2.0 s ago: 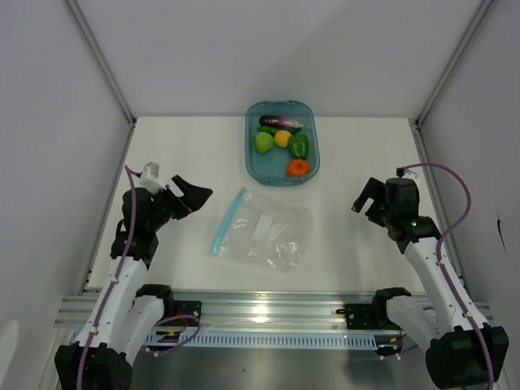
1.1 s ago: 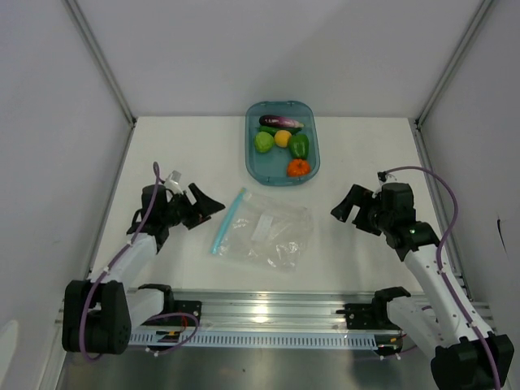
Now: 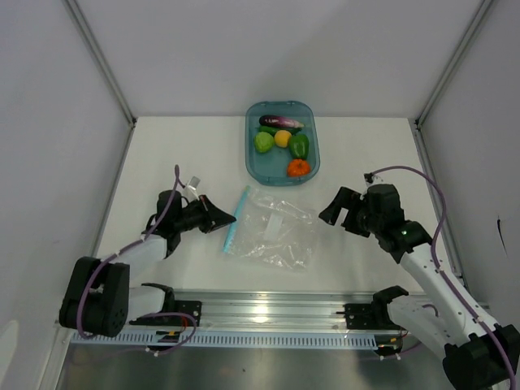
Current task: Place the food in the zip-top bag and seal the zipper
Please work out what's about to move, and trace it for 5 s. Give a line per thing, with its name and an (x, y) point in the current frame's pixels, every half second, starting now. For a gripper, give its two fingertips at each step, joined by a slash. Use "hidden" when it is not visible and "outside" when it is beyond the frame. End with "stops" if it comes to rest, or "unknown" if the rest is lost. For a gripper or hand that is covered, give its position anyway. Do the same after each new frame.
clear zip-top bag with blue zipper: (272, 229) (270, 230) (269, 231) (269, 231) (269, 231) (269, 231) (272, 232) (279, 232) (260, 216) (270, 232) (269, 231)
robot's left gripper: (235, 219)/(235, 219) (234, 203)/(235, 203) (225, 217)/(235, 214) (234, 227)/(240, 223) (236, 230)/(242, 227) (222, 230)/(232, 225) (237, 230)/(241, 227) (247, 233)/(247, 233) (244, 209)/(244, 209) (248, 221)/(248, 221) (249, 220)/(249, 220)
robot's right gripper: (320, 215)/(343, 223) (299, 212)/(325, 218) (288, 219)/(316, 223) (289, 215)/(316, 220) (289, 215)/(316, 220) (290, 214)/(317, 219) (291, 213)/(319, 218) (289, 215)/(317, 220) (262, 201)/(291, 206) (243, 194)/(273, 199) (243, 201)/(270, 205)

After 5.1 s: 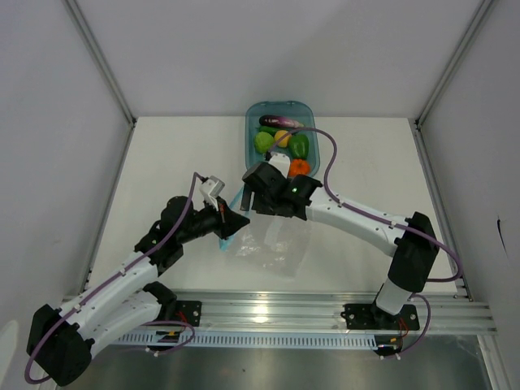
clear zip-top bag with blue zipper: (269, 231) (270, 240) (271, 248) (279, 243) (282, 236) (278, 239) (263, 238) (228, 225) (211, 211) (216, 209) (219, 207)
robot's left gripper: (249, 220)/(249, 220) (250, 220)/(250, 220) (250, 220)/(251, 221) (230, 210)/(250, 216) (246, 224)/(258, 230) (245, 225)/(255, 228) (249, 231)/(252, 232) (213, 204)/(213, 204) (204, 200)/(204, 200) (211, 195)/(211, 195) (214, 195)/(214, 195)
robot's right gripper: (245, 204)/(270, 207) (255, 207)/(262, 208) (257, 211)/(257, 211) (271, 208)/(271, 208) (276, 209)/(276, 209) (268, 218)/(268, 218) (264, 214)/(264, 214) (241, 204)/(260, 201) (273, 155)/(295, 156) (280, 146)/(304, 145) (283, 158)/(307, 155)

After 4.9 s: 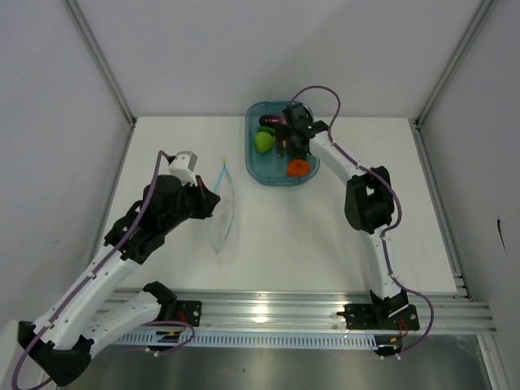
clear zip-top bag with blue zipper: (223, 210) (210, 198) (228, 210) (233, 221) (240, 222) (244, 225) (246, 225) (249, 225) (255, 225) (251, 230) (243, 227)
small orange pumpkin: (298, 168) (298, 168) (295, 169) (292, 168) (289, 159) (270, 199) (257, 221) (259, 227) (266, 235) (261, 242) (242, 247)
robot's left gripper: (219, 197)/(219, 197) (205, 183)/(205, 183) (223, 200)/(223, 200) (235, 210)/(235, 210) (243, 213)/(243, 213) (251, 213)/(251, 213) (257, 212)/(257, 212) (259, 215)/(259, 215) (265, 214)/(265, 214) (259, 218)/(259, 218) (247, 216)/(247, 216)
robot's right gripper: (283, 155)/(307, 153) (283, 165)/(306, 162) (284, 170)/(305, 167) (283, 168)/(303, 166) (280, 145)/(302, 145) (260, 185)/(282, 181) (244, 219)/(264, 210) (246, 225)/(267, 214) (254, 236)/(275, 224) (253, 224)/(282, 212) (256, 214)/(286, 204)

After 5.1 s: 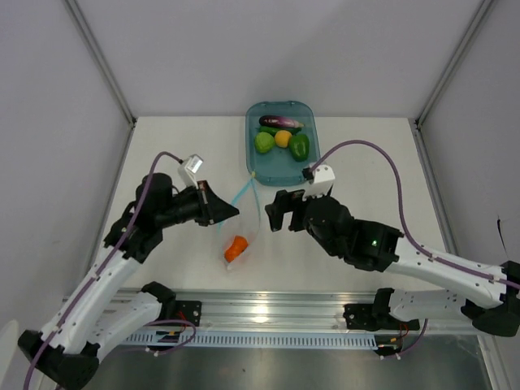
clear zip-top bag with blue zipper: (240, 225) (223, 219) (213, 204) (219, 205) (224, 205) (223, 205) (228, 205) (231, 208) (235, 210) (240, 211) (242, 211)
small orange pumpkin: (236, 249) (224, 246) (214, 231) (221, 235) (225, 233) (224, 233) (225, 235) (225, 236) (226, 239) (227, 239) (232, 238)
green bell pepper: (299, 147) (299, 147) (299, 147) (299, 147) (299, 147) (299, 149) (298, 148) (289, 136) (255, 177) (250, 201) (243, 206)
robot's left gripper: (238, 210)/(238, 210) (219, 205)/(219, 205) (209, 189)/(209, 189) (217, 190)/(217, 190) (219, 190)/(219, 190) (220, 190)/(220, 190) (225, 191)/(225, 191) (230, 195)/(230, 195) (236, 198)/(236, 198) (239, 199)/(239, 199) (242, 199)/(242, 199)
robot's right gripper: (267, 206)/(298, 199) (295, 178)/(325, 179) (283, 142)/(307, 141) (285, 138)/(305, 135) (288, 138)/(309, 134) (288, 144)/(308, 140) (289, 143)/(307, 140) (282, 128)/(303, 125) (249, 172)/(272, 163) (242, 200)/(261, 186) (234, 206)/(251, 192)

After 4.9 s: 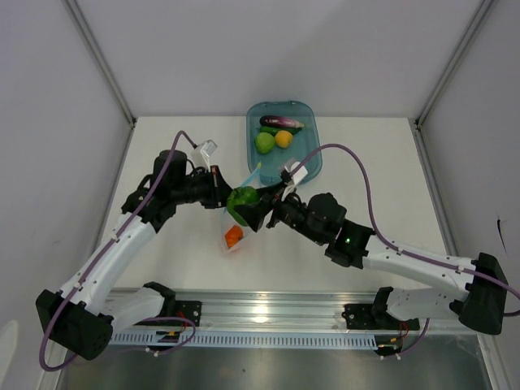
clear zip-top bag with blue zipper: (242, 210) (241, 211) (240, 210) (241, 213) (237, 207) (232, 202) (234, 199) stops
small orange pumpkin: (232, 238) (232, 240) (230, 242) (225, 241) (227, 236) (221, 230) (226, 225) stops
green bell pepper: (243, 206) (243, 208) (247, 207) (239, 229) (236, 227) (228, 224) stops
long green chili pepper: (279, 131) (279, 131) (279, 131) (279, 131) (279, 131) (279, 131) (279, 131) (279, 131) (280, 132) (282, 136) (283, 141)
yellow lemon: (284, 139) (284, 139) (284, 139) (284, 139) (284, 139) (284, 139) (284, 139) (284, 139) (285, 141) (290, 145) (291, 152)
robot's left gripper: (242, 199)/(242, 199) (241, 199)/(241, 199) (234, 195)/(234, 195) (234, 199)/(234, 199) (223, 196)/(223, 196) (215, 190)/(215, 190) (220, 185)/(220, 185) (223, 184)/(223, 184) stops
robot's right gripper: (236, 205)/(253, 191) (236, 208)/(254, 195) (239, 204)/(259, 194) (231, 194)/(259, 182) (262, 161)/(291, 156) (279, 137)/(306, 135) (280, 118)/(303, 115) (278, 124)/(296, 117) (276, 129)/(293, 121) (278, 145)/(294, 137) (278, 152)/(295, 145)

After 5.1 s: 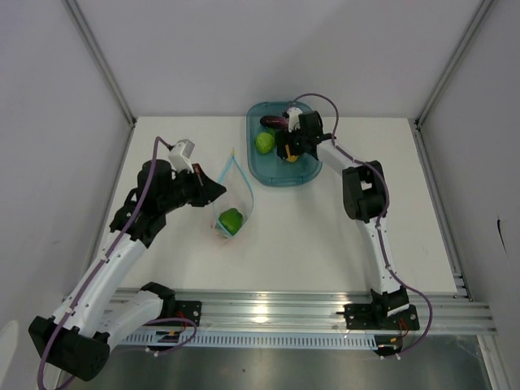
clear zip-top bag with blue zipper: (232, 197) (232, 198) (232, 198) (234, 200) (238, 205) (242, 208) (244, 204) (246, 203) (247, 206) stops
small orange pumpkin: (224, 226) (225, 226) (225, 226) (225, 226) (225, 225) (227, 223) (229, 222) (230, 222) (237, 223) (241, 224) (242, 224)
green bell pepper: (230, 222) (231, 223) (231, 223) (231, 224) (234, 226) (237, 227) (238, 225) (239, 225) (243, 228) stops
long green chili pepper: (284, 141) (286, 145) (285, 145) (285, 144) (287, 128) (286, 127) (277, 187) (266, 219) (255, 213) (251, 213) (246, 222)
robot's left gripper: (225, 188)/(225, 188) (225, 190)/(225, 190) (225, 190)/(225, 190) (226, 190)/(226, 190) (230, 196)/(230, 196) (235, 202)/(235, 202) (241, 195)/(241, 195) (242, 192)/(242, 192) (241, 195)/(241, 195) stops
robot's right gripper: (278, 155)/(295, 148) (278, 160)/(296, 154) (276, 148)/(293, 142) (284, 150)/(289, 148) (285, 138)/(289, 136) (271, 130)/(277, 127) (278, 198)/(284, 195) (260, 224)/(266, 222) (248, 209)/(254, 210) (239, 194)/(255, 201) (245, 189)/(266, 194)

